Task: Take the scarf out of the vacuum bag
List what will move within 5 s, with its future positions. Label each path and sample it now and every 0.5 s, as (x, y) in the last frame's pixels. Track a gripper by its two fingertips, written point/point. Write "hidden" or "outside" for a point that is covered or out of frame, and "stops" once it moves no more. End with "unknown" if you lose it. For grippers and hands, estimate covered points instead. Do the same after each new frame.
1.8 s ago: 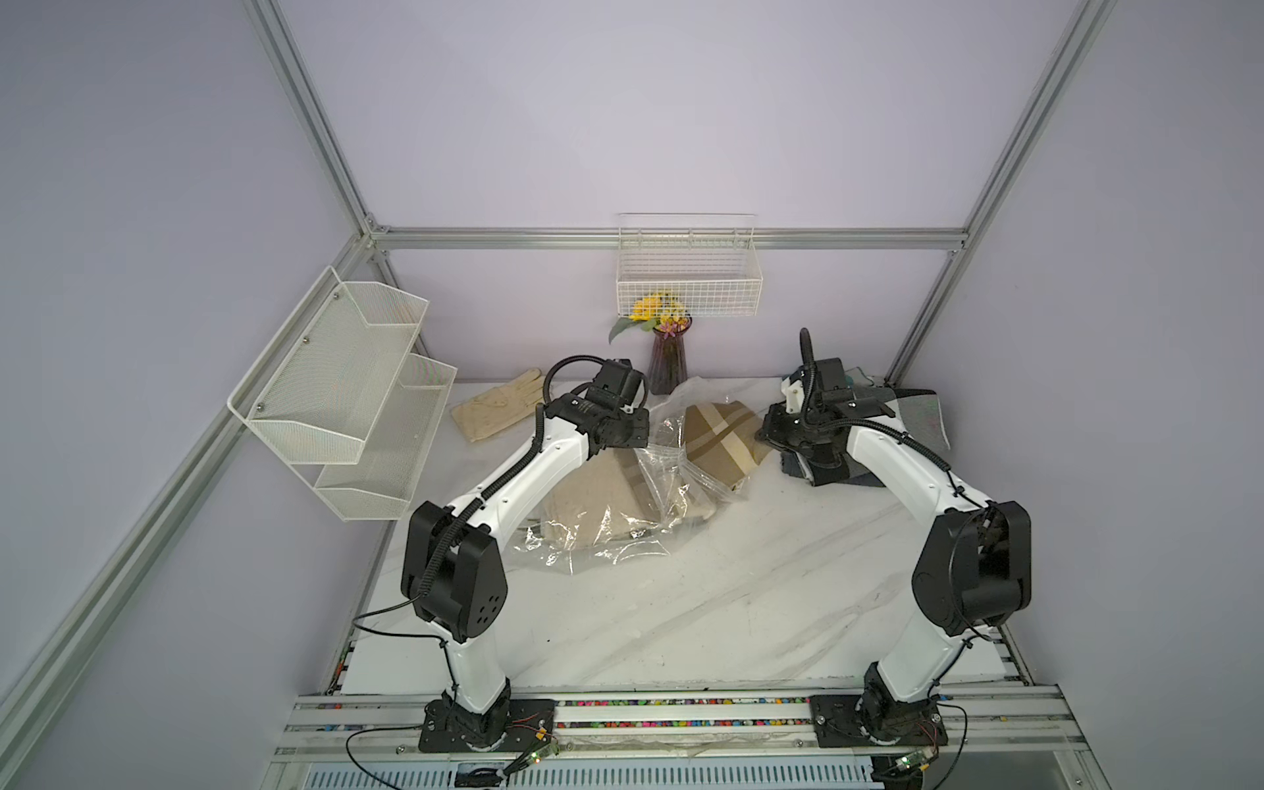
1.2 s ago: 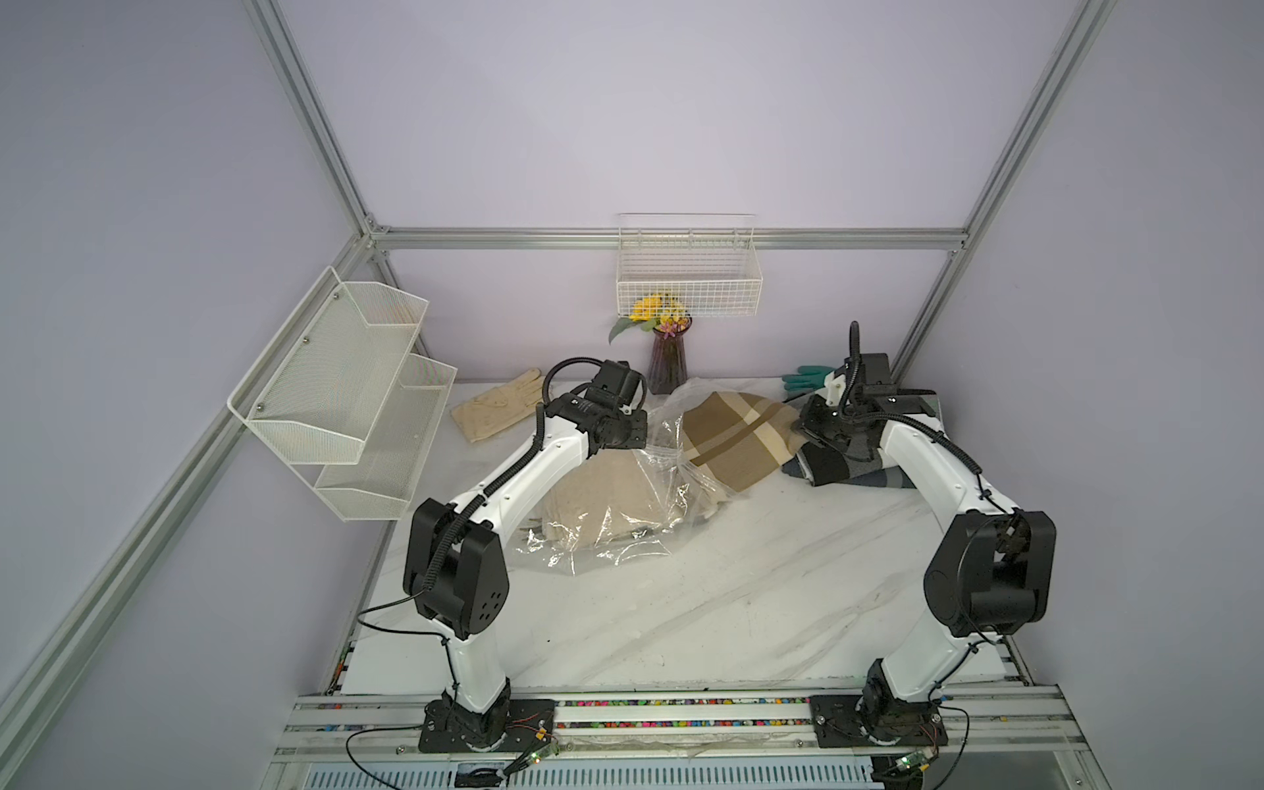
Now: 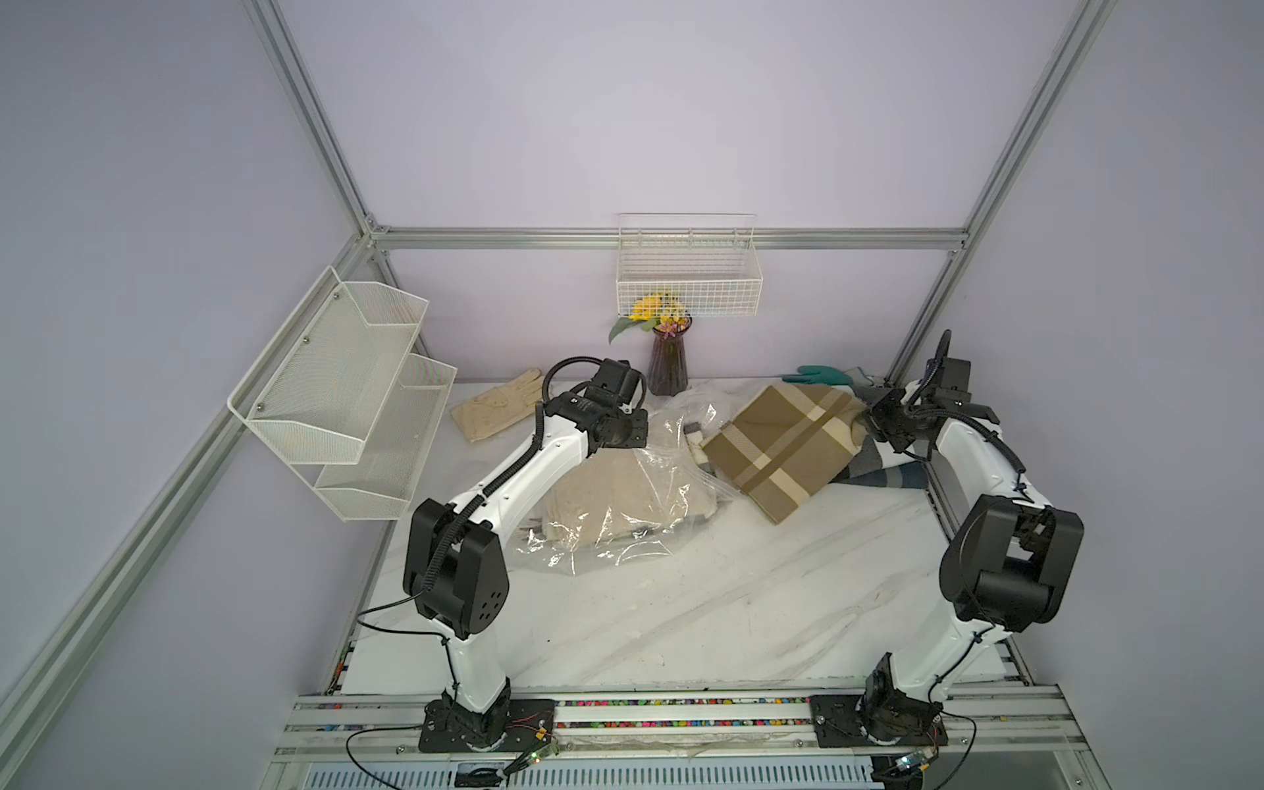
brown plaid scarf: (784, 448) (800, 447) (807, 431) (826, 419) (846, 418) (853, 422) (860, 427) stops
robot's right gripper: (859, 418)/(861, 421) (863, 402)/(864, 406) (861, 384)/(861, 387) (893, 365)/(892, 369) (918, 359)/(916, 362) (934, 381)/(931, 384) (942, 405)/(930, 434) (961, 398)/(956, 445) (941, 382)/(938, 425) (825, 382)/(837, 418) (731, 428)/(749, 449)

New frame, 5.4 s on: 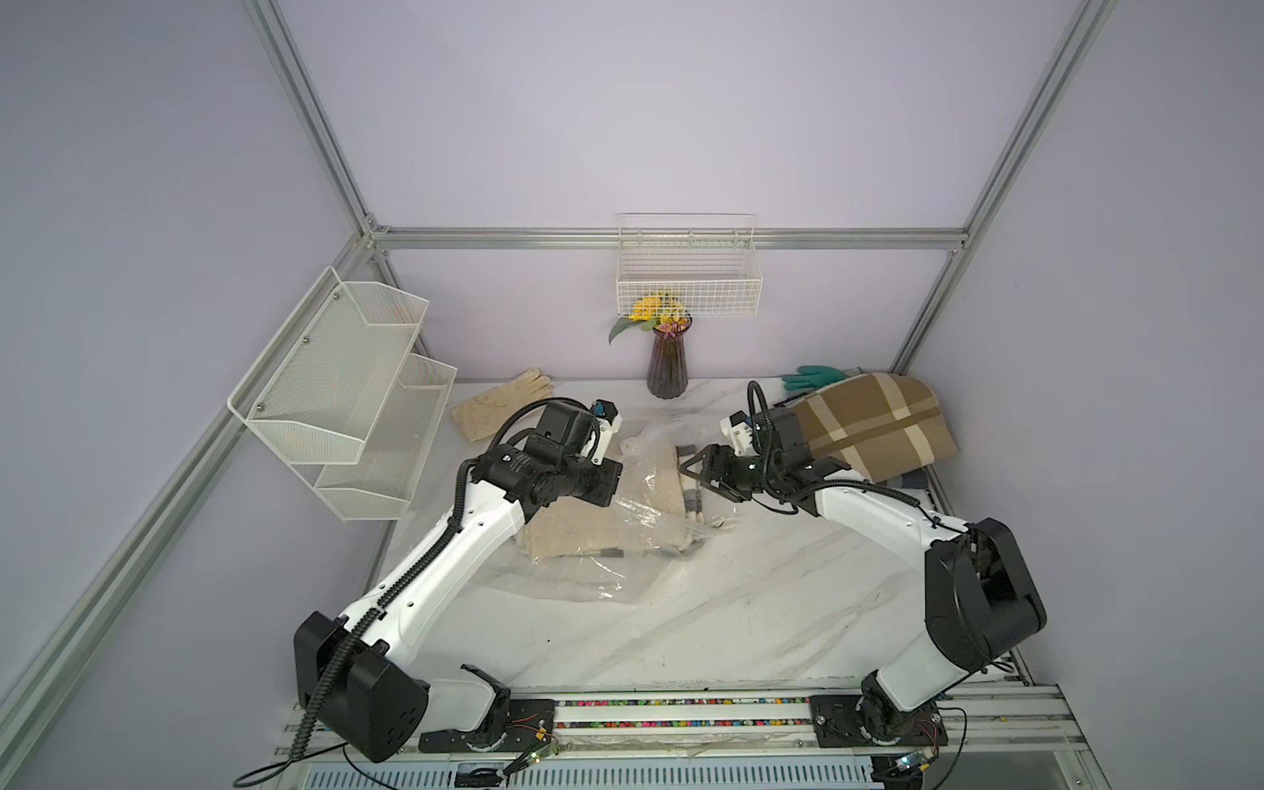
robot's left gripper: (613, 477)/(614, 477) (602, 488)/(603, 488) (607, 489)/(607, 490) (608, 505)/(609, 505) stops
robot's right gripper: (682, 469)/(701, 482) (657, 502)/(680, 510) (657, 510)/(681, 518) (644, 507)/(668, 513) (642, 502)/(666, 507) (643, 499)/(669, 505) (633, 496)/(651, 501) (651, 489)/(671, 493) (659, 500)/(679, 506) (647, 494)/(668, 502) (637, 495)/(652, 501)

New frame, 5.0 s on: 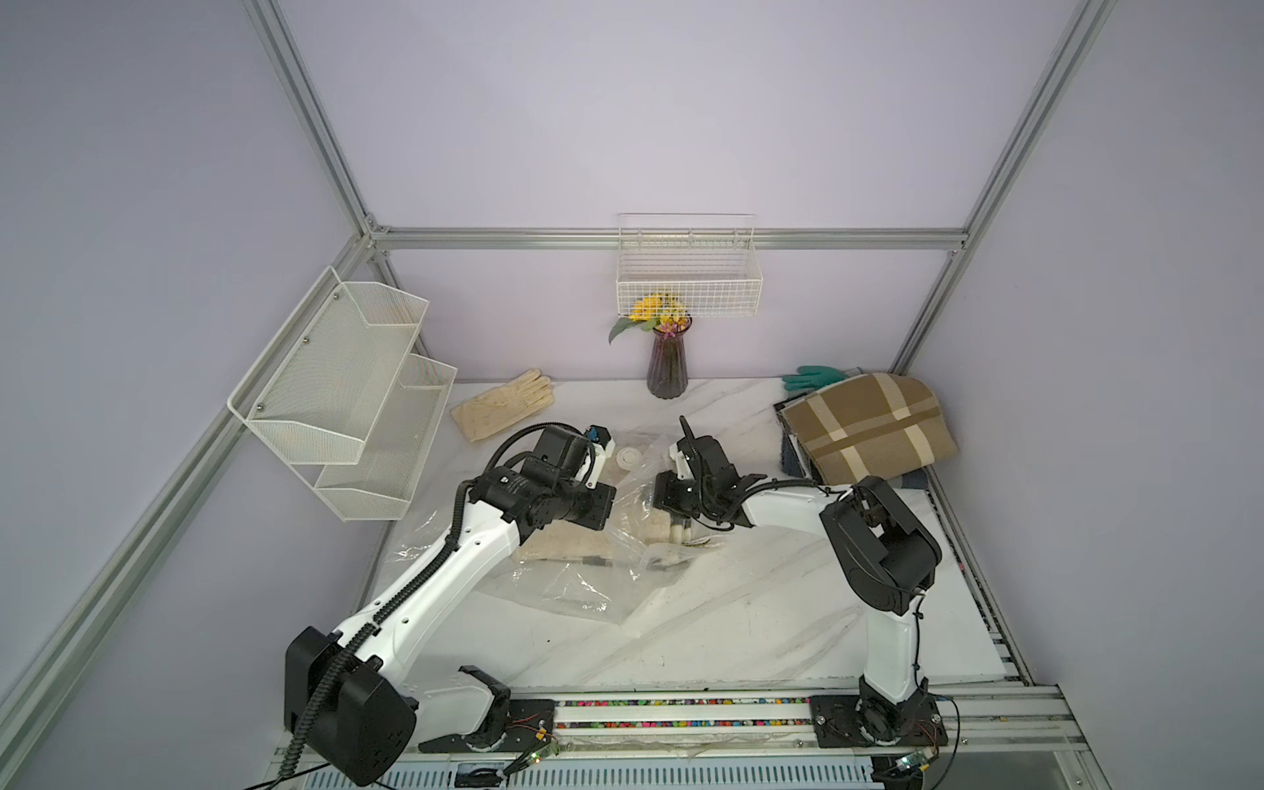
fluffy beige scarf: (600, 508) (600, 508) (604, 507) (612, 503) (631, 497) (655, 487) (685, 478) (725, 464) (762, 440) (790, 424) (819, 424)
cream and grey plaid scarf: (606, 510) (606, 510) (607, 509) (609, 507) (612, 503) (616, 497) (621, 494) (627, 491) stops
clear plastic vacuum bag: (569, 523) (569, 523) (569, 523) (570, 517) (579, 506) (589, 498) (597, 494) (604, 490) stops
robot's left gripper: (606, 503)/(607, 503) (607, 501)/(607, 501) (602, 499)/(602, 499) (598, 488)/(598, 488) (605, 459)/(606, 459) (609, 453)/(610, 453) (614, 449)/(614, 449) (619, 447)/(620, 447) (617, 442)/(617, 442) (612, 440)/(613, 440) (592, 445)/(593, 445)
robot's right gripper: (639, 496)/(654, 502) (640, 496)/(645, 498) (645, 480)/(649, 481) (655, 479)/(658, 479) (679, 481)/(683, 482) (702, 465)/(706, 467) (727, 456)/(731, 458) (769, 444)/(773, 446) (814, 413)/(817, 416) (842, 400)/(846, 403) (870, 397)/(873, 400)

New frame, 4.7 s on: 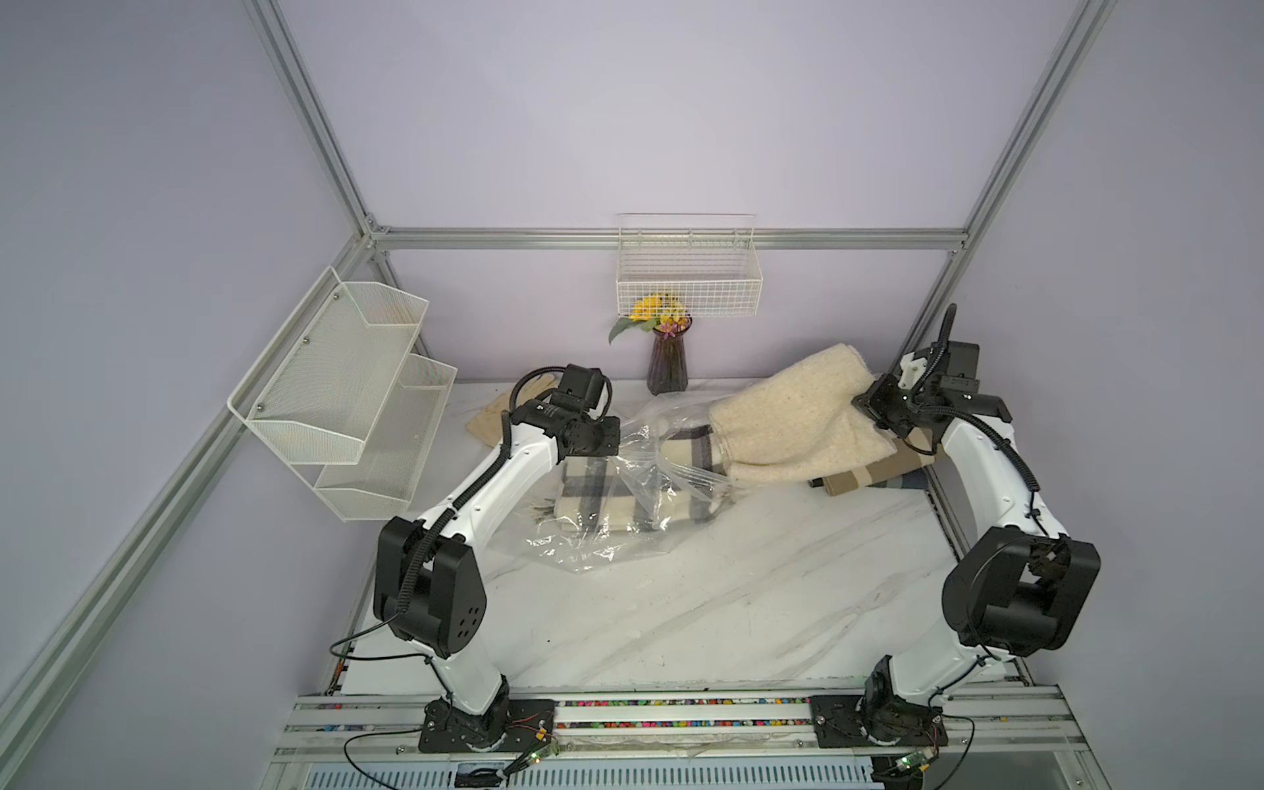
fluffy beige scarf: (800, 421) (831, 427) (839, 425) (853, 424) (862, 425) stops
clear plastic vacuum bag: (614, 486) (608, 488) (602, 490) (602, 490) (602, 490) (600, 491) (591, 494) (583, 494) stops
robot's left gripper: (605, 439)/(606, 439) (588, 449)/(589, 449) (583, 453)/(584, 453) (583, 454)/(584, 454) (584, 454)/(585, 454) (586, 453)/(586, 453) (591, 451)/(592, 451) (604, 449)/(605, 450) (610, 450)/(611, 450) stops
robot's right gripper: (855, 400)/(858, 403) (884, 395)/(887, 399) (886, 391)/(889, 395) (916, 391)/(918, 395) (919, 385)/(925, 397) (923, 363)/(945, 401) (858, 384)/(882, 417) (754, 413)/(783, 437) (714, 454)/(738, 473) (685, 477)/(711, 495) (677, 483)/(704, 502)

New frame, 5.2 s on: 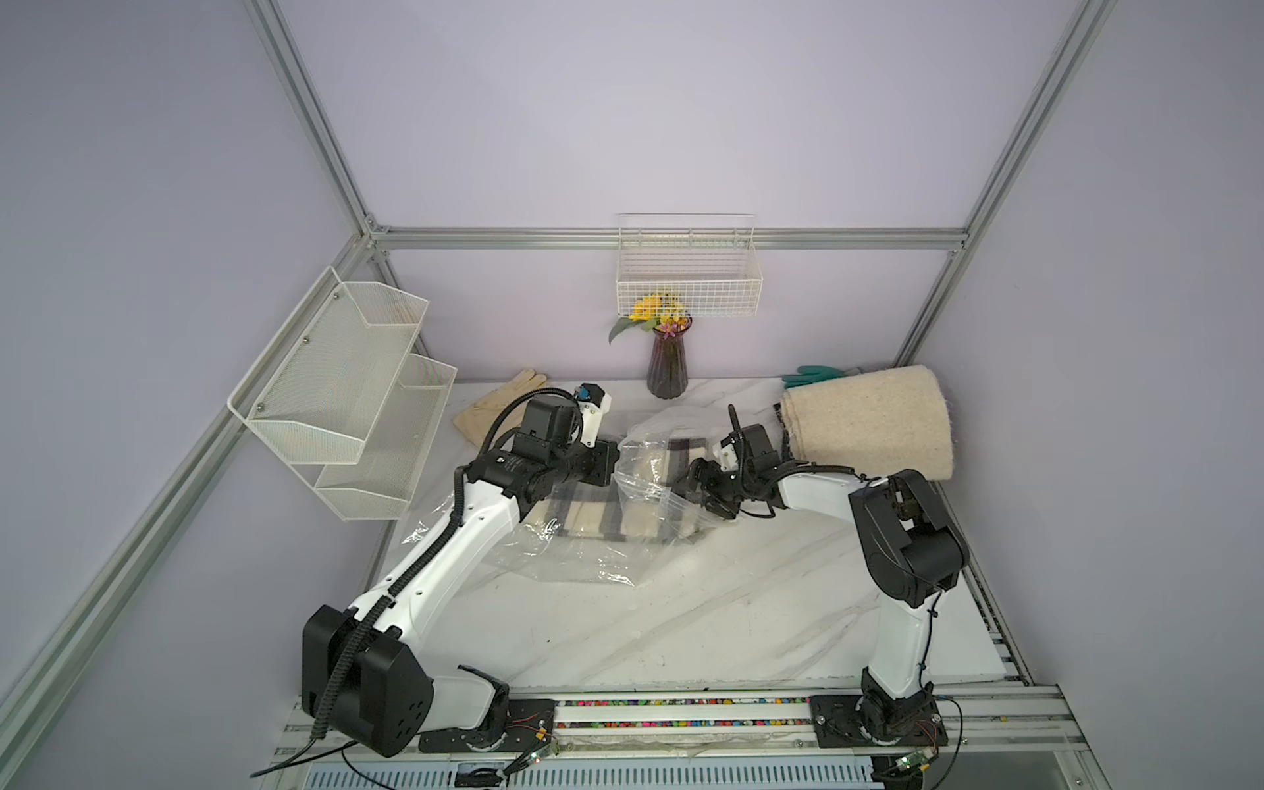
cream and grey plaid scarf: (618, 490) (618, 490) (616, 488) (623, 484) (628, 482) (640, 480) (652, 478) (677, 472) (705, 462) (735, 445) (749, 432)
clear plastic vacuum bag: (579, 496) (579, 496) (575, 496) (575, 496) (575, 496) (575, 496) (576, 496) (582, 496) (590, 495) (599, 494) (611, 492)
robot's right gripper: (673, 484)/(699, 505) (663, 485)/(683, 502) (665, 487)/(668, 489) (670, 470)/(673, 472) (673, 470)/(677, 472) (689, 466)/(692, 468) (704, 462)/(707, 464) (719, 460)/(722, 462) (751, 450)/(754, 452) (782, 435)/(785, 437) (803, 412)/(806, 415)

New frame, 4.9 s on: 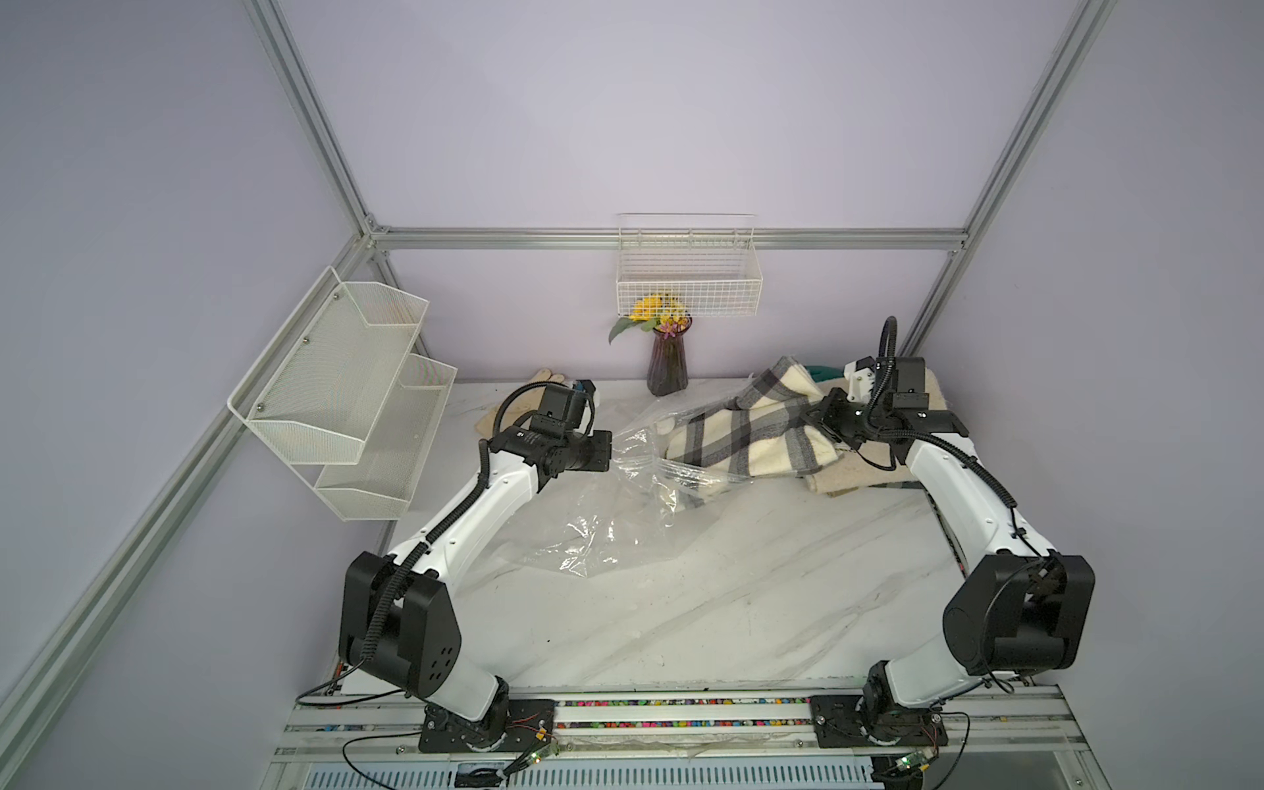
cream and grey plaid scarf: (749, 433) (749, 431) (743, 438) (724, 450) (699, 456) (694, 456) (695, 458) (714, 455) (737, 451) (770, 450) (797, 453)
robot's left gripper: (602, 450)/(602, 450) (610, 445)/(611, 445) (636, 429)/(647, 431) (585, 440)/(632, 440) (567, 468)/(610, 458) (558, 503)/(596, 484) (558, 501)/(593, 477) (558, 497)/(590, 471) stops
robot's right gripper: (804, 413)/(807, 416) (786, 402)/(788, 404) (763, 406)/(765, 409) (738, 416)/(740, 418) (706, 425)/(709, 427) (705, 425)/(707, 427) (706, 428)/(708, 430) (735, 424)/(737, 426) (765, 415)/(767, 417) (797, 409)/(799, 412) (839, 410)/(842, 413)

